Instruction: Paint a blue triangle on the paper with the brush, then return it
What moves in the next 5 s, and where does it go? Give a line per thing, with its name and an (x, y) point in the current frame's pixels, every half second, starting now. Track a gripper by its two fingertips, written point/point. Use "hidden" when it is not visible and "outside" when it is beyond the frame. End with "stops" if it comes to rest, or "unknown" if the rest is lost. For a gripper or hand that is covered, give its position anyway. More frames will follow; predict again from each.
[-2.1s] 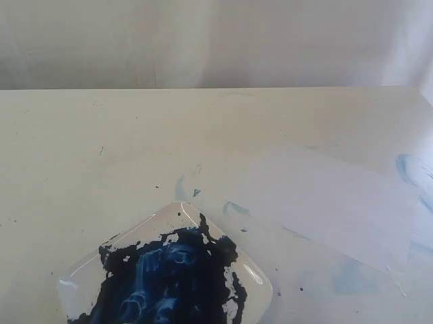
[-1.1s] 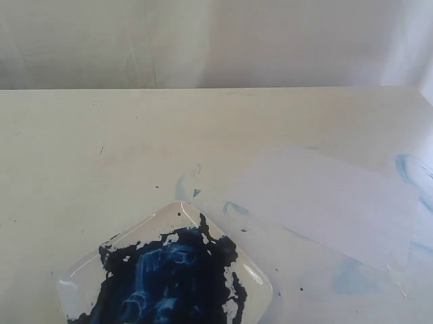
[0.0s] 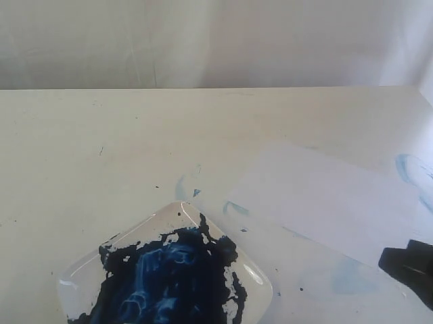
robot's right gripper: (384, 260)/(384, 260) (342, 302)/(342, 302) outside outside (274, 322)/(274, 322) (267, 289)/(267, 289) (237, 269)/(237, 269) (302, 230)/(302, 230) (281, 289)/(281, 289) (280, 284)/outside (283, 283)/(294, 319)

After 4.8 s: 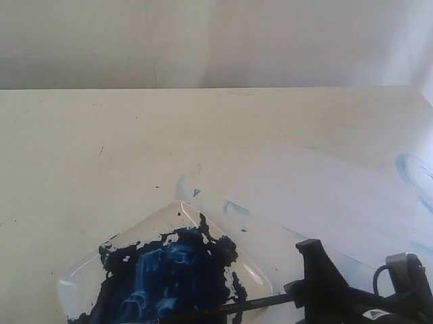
black paintbrush: (229, 308) (229, 308) (228, 307) (227, 306) (223, 302) (222, 301) (224, 288) (240, 233) (256, 175) (226, 177) (185, 193)
robot's right gripper: (290, 285)/(302, 323) (275, 277)/(285, 311) (272, 266)/(281, 297) (275, 270)/(283, 301) (267, 271)/(272, 292) (274, 270)/(278, 287) (277, 270)/(279, 278) (288, 214)/(290, 221) (269, 119)/(277, 121) (205, 124)/(214, 122) (153, 135)/(162, 131)

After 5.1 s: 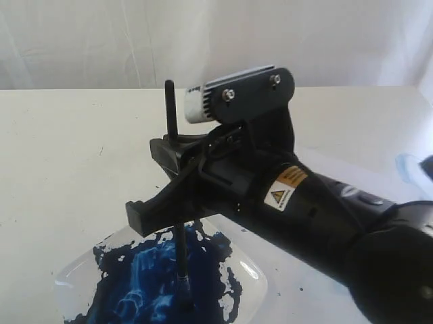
black paintbrush: (177, 196) (176, 187) (179, 192) (181, 194) (212, 138) (211, 107) (190, 93) (169, 78) (116, 64) (152, 86) (171, 104)
robot's right gripper: (151, 149)/(160, 145) (153, 140)/(161, 137) (151, 154)/(159, 150) (151, 149)/(160, 145) (167, 68)/(178, 65) (211, 16)/(221, 14) outside outside outside outside (136, 71)/(141, 68)

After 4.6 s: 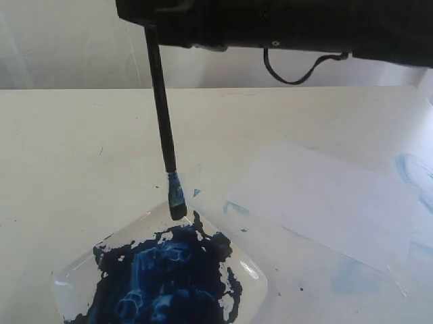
black paintbrush: (160, 90) (174, 108) (225, 87) (305, 55) (345, 56) (357, 61) (358, 66) stops
robot's left gripper: outside outside outside (113, 65)/(115, 65) (249, 98)/(251, 98) (291, 124)/(293, 124) (297, 168)/(299, 168) (291, 164)/(293, 164) (290, 165)/(292, 166) (290, 180)/(292, 180) (289, 178)/(291, 179)
robot's right gripper: outside (134, 72)/(140, 69) (189, 17)/(194, 15) outside outside outside stops

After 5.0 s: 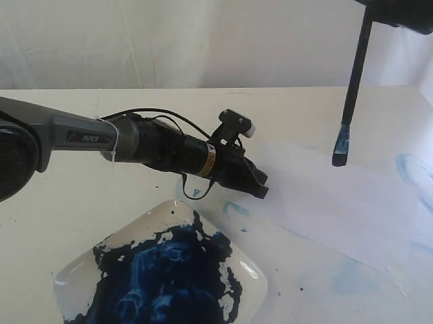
black paintbrush: (357, 68) (357, 68) (356, 69) (355, 69) (350, 69) (346, 69) (356, 58) (355, 48) (340, 44) (334, 51) (328, 57)

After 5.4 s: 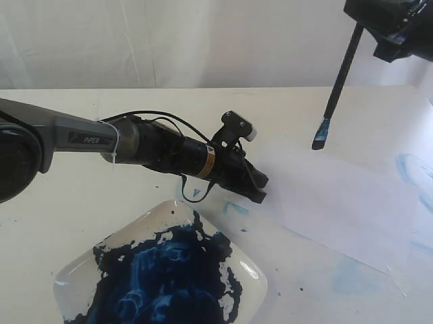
black paintbrush: (347, 63) (338, 84) (328, 82) (328, 83) (326, 93) (325, 99) (325, 99) (324, 102) (325, 103) (355, 102) (377, 101)
robot's left gripper: (290, 182)/(291, 183) (290, 182)/(291, 183) (290, 182)/(291, 183) (282, 179)/(283, 180) (273, 176)/(274, 177) stops
robot's right gripper: outside (331, 36)/(334, 34) (324, 30)/(327, 28) (326, 26)/(329, 25) (321, 49)/(325, 48) (321, 55)/(324, 54) (321, 55)/(324, 54) (320, 59)/(323, 58) (322, 60)/(325, 59) (351, 59)/(354, 59) (377, 58)/(381, 58)

